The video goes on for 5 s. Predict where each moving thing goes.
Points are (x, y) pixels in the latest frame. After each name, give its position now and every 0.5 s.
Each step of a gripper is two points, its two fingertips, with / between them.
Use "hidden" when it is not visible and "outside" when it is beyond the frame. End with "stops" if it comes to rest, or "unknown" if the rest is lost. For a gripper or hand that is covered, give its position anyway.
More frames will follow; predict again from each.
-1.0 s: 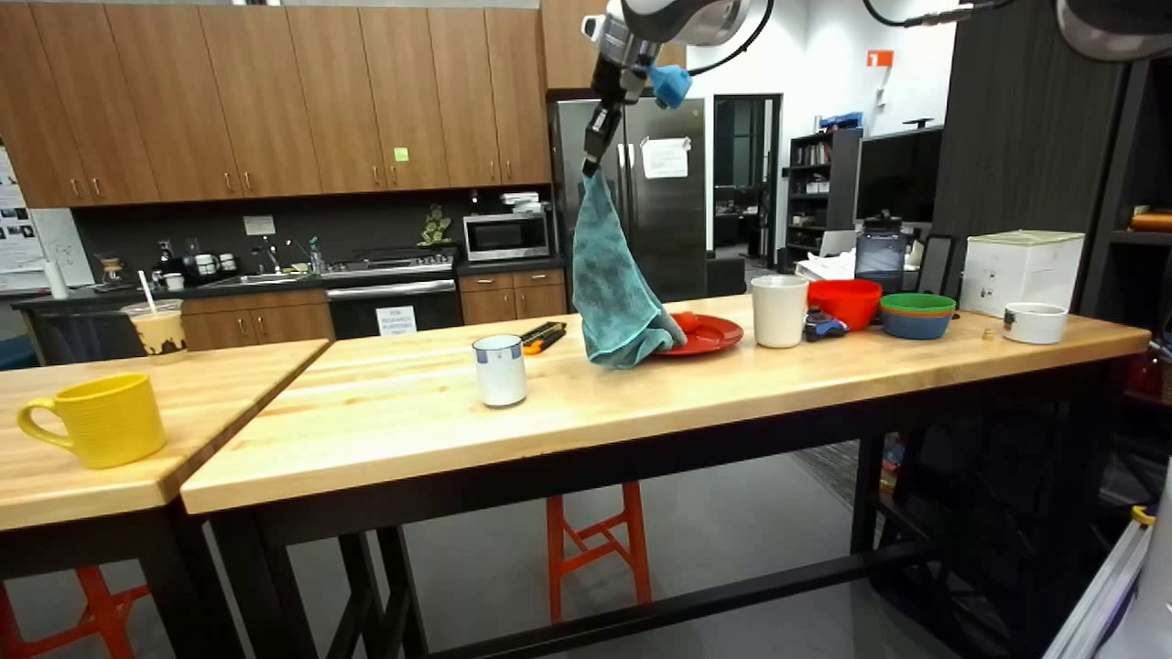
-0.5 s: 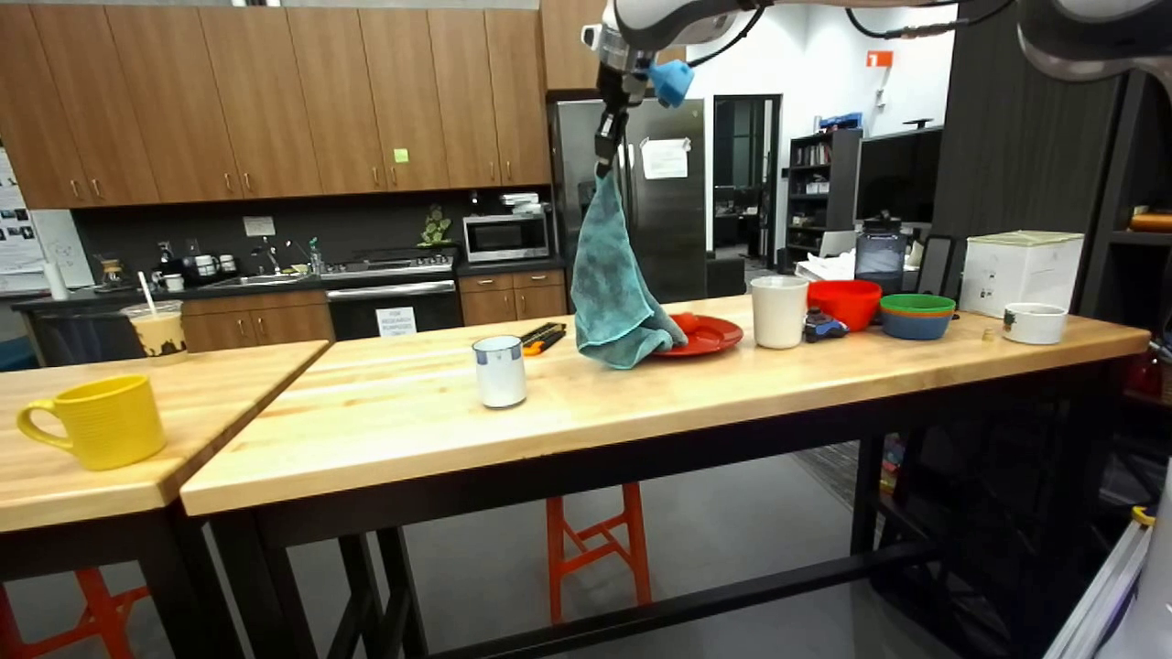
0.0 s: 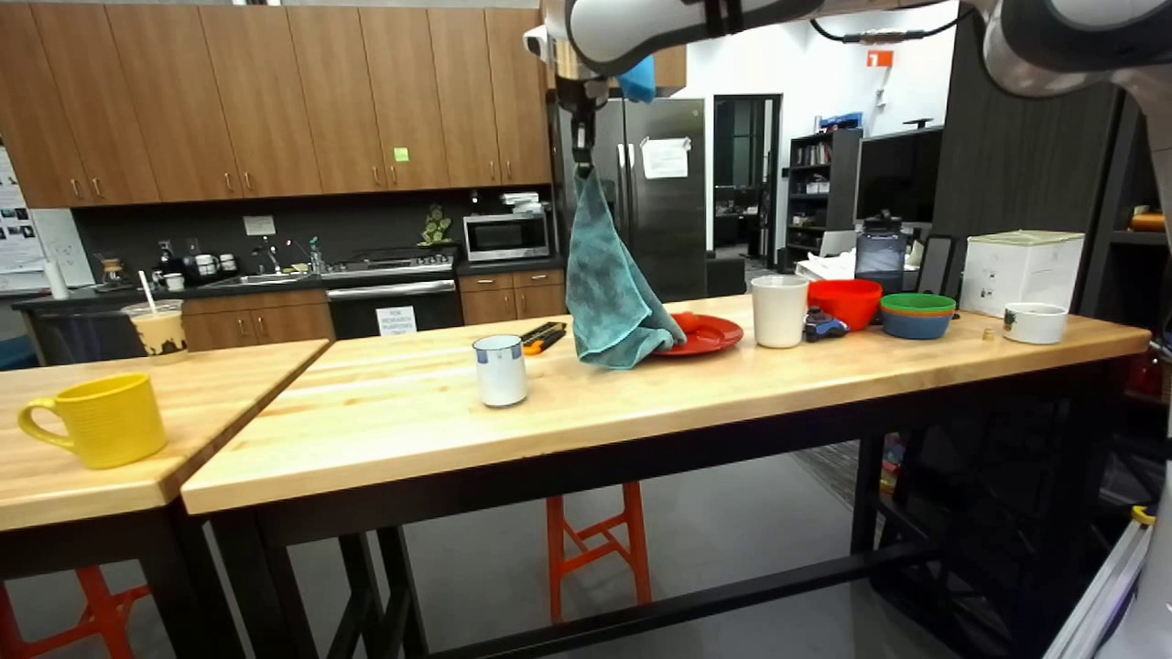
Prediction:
teal towel: (612, 297) (592, 302) (580, 316) (575, 328) (557, 337) (558, 342) (559, 346) (563, 346) (576, 326) (590, 308) (612, 318)
gripper: (588, 174)/(588, 175) (543, 195)/(543, 196) (532, 213)/(532, 214) (518, 224)/(518, 224) (495, 238)/(495, 238) (515, 246)/(515, 246) (522, 256)/(523, 257) (524, 269)/(524, 270) (534, 211)/(534, 211) (596, 198)/(596, 199) (640, 204)/(639, 205)

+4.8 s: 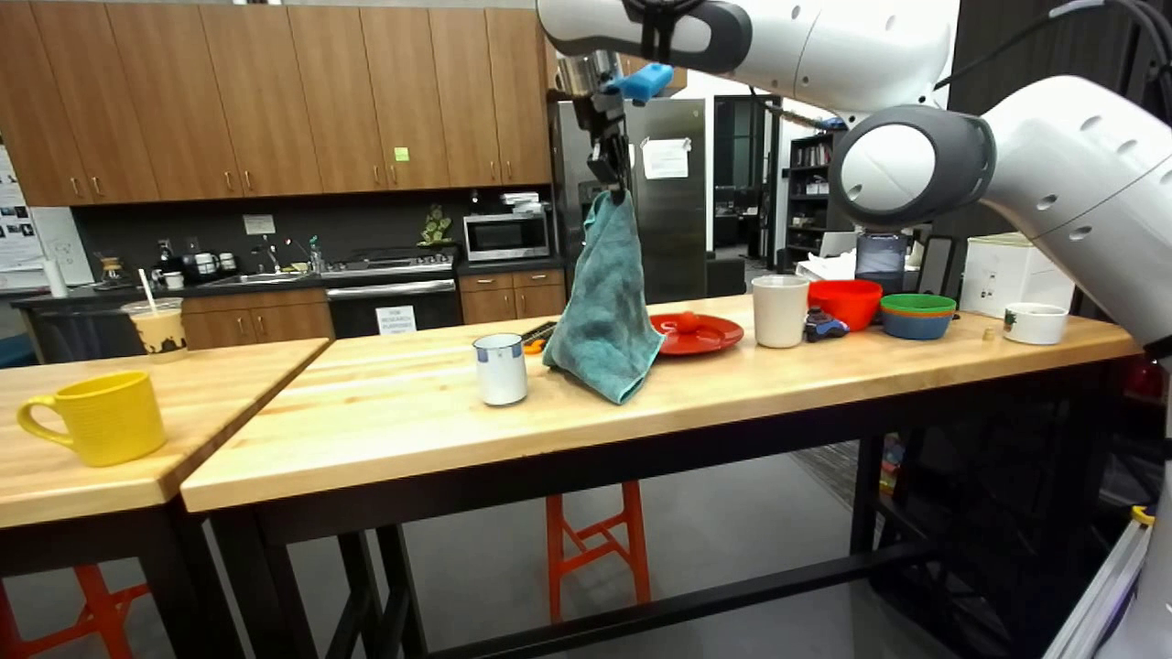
teal towel: (606, 315) (622, 322) (645, 322) (662, 322) (679, 322) (695, 322) (711, 322) (717, 332) stops
gripper: (623, 201)/(623, 202) (663, 212)/(662, 212) (705, 220)/(705, 220) (728, 222)/(727, 222) (737, 219)/(737, 219) (754, 218)/(753, 218) (773, 217)/(772, 217) stops

